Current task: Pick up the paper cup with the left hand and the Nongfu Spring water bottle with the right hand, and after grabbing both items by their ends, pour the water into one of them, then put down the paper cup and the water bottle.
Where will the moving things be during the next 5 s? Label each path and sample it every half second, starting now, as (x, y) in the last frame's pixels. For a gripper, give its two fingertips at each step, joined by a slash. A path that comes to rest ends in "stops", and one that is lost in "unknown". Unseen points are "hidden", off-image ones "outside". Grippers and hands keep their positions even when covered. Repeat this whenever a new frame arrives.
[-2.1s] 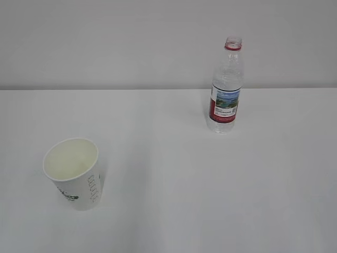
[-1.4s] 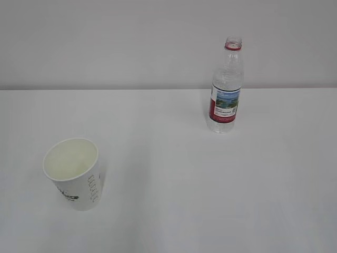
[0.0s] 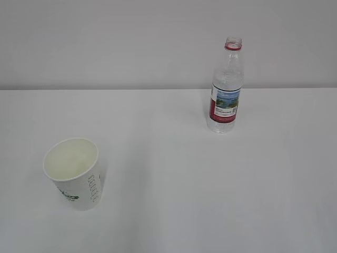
robot's right gripper: outside outside outside outside outside outside outside outside outside outside (316, 55)/outside

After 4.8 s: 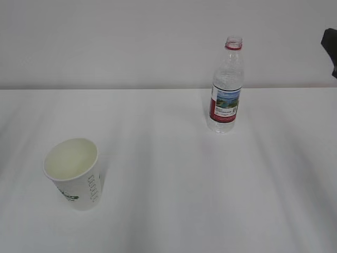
robot's left gripper: outside outside outside outside outside/(0, 157) outside/(22, 171) (11, 179)/(34, 189) (12, 179)/(33, 189) (13, 180)/(32, 188) (21, 181)/(38, 194) (29, 187)/(54, 207)
robot's right gripper: (327, 39)/outside (302, 72)/(335, 65) (283, 97)/(314, 90) (283, 132)/(312, 126) (285, 154)/(314, 148) (283, 154)/(312, 148) (282, 155)/(311, 149) (275, 159)/(302, 151) (273, 160)/(300, 151) (273, 161)/(300, 150) (268, 164)/(294, 152)

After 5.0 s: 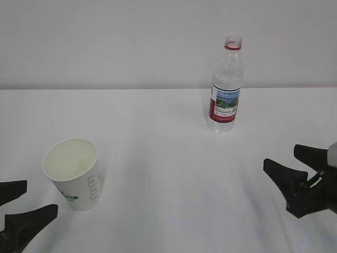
white paper cup: (74, 173) (74, 173) (74, 173) (75, 172) (76, 170) (78, 162) (94, 158) (97, 157) (94, 156) (84, 149) (74, 143)
robot's left gripper: (29, 186)/(54, 206) (38, 189)/(62, 208) (45, 191)/(68, 210) (54, 177)/(75, 198) (61, 173)/(81, 194) (71, 164)/(90, 184) (93, 154)/(112, 174) (95, 156)/(110, 172) (93, 160)/(108, 177) (84, 149)/(100, 167) (72, 144)/(90, 163)

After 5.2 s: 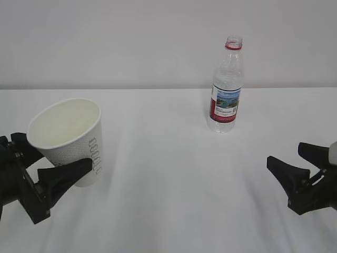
white paper cup: (69, 141) (86, 158) (103, 175) (120, 192) (148, 200) (172, 208) (175, 213) (175, 213) (174, 212) (174, 211) (174, 209)
robot's left gripper: (72, 140)/(90, 160) (91, 168)/(101, 198) (107, 191)/(112, 228) (126, 183)/(132, 223) (148, 195)/(154, 239) (174, 199)/(178, 249) (174, 201)/(179, 251) stops
robot's right gripper: (271, 162)/(298, 150) (270, 162)/(297, 150) (267, 164)/(294, 151) (267, 164)/(294, 151) (267, 164)/(294, 151) (267, 164)/(294, 151) (265, 155)/(292, 141) (248, 147)/(276, 132) (238, 133)/(263, 121) (231, 126)/(255, 115) (223, 120)/(245, 110)

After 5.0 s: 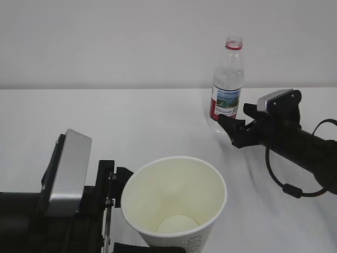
white paper cup: (174, 209) (173, 204) (173, 202) (173, 201) (172, 198) (172, 196) (172, 196) (172, 198) (174, 210) (175, 219) (176, 215)
clear water bottle with red label: (226, 87) (226, 87) (227, 87) (226, 88) (224, 89) (222, 90) (223, 85) (230, 68) (236, 55) (234, 52) (232, 51)
robot's left gripper: (175, 202)/(180, 252) (174, 196)/(181, 244) (174, 196)/(181, 244) (174, 194)/(181, 241) (173, 190)/(181, 236) (173, 190)/(181, 235) (173, 190)/(181, 235) (173, 190)/(181, 235) (176, 204)/outside (178, 213)/outside (178, 212)/outside
robot's right gripper: (222, 119)/(245, 110) (219, 116)/(241, 106) (217, 110)/(238, 101) (214, 111)/(234, 101) (210, 113)/(226, 104) (208, 114)/(222, 106) (210, 109)/(224, 99) (214, 96)/(229, 84) (216, 92)/(231, 78) (214, 93)/(227, 76) (212, 101)/(224, 81)

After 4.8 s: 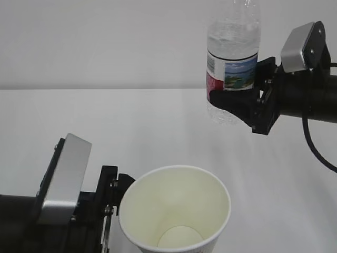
white paper cup: (175, 219) (176, 211) (178, 204) (180, 199) (182, 196) (184, 190) (189, 178) (188, 170) (189, 174) (186, 167) (187, 136)
clear water bottle with red label: (233, 52) (232, 50) (231, 48) (230, 48) (229, 49) (227, 50) (227, 49) (226, 52) (227, 53) (229, 57) (236, 44)
robot's left gripper: (178, 212)/outside (178, 212)/outside (182, 197)/(187, 247) (180, 201)/(185, 251) (180, 204)/outside (186, 179)/(194, 224) (187, 171)/(196, 214) (186, 165)/(196, 205) (188, 169)/(197, 211) (183, 163)/(194, 201) (184, 134)/(199, 166)
robot's right gripper: (213, 96)/(226, 77) (210, 101)/(221, 80) (212, 96)/(223, 70) (215, 92)/(225, 62) (216, 91)/(226, 59) (217, 89)/(226, 56) (219, 83)/(228, 49) (222, 75)/(232, 40) (224, 69)/(235, 34) (232, 73)/(241, 39) (240, 60)/(250, 23)

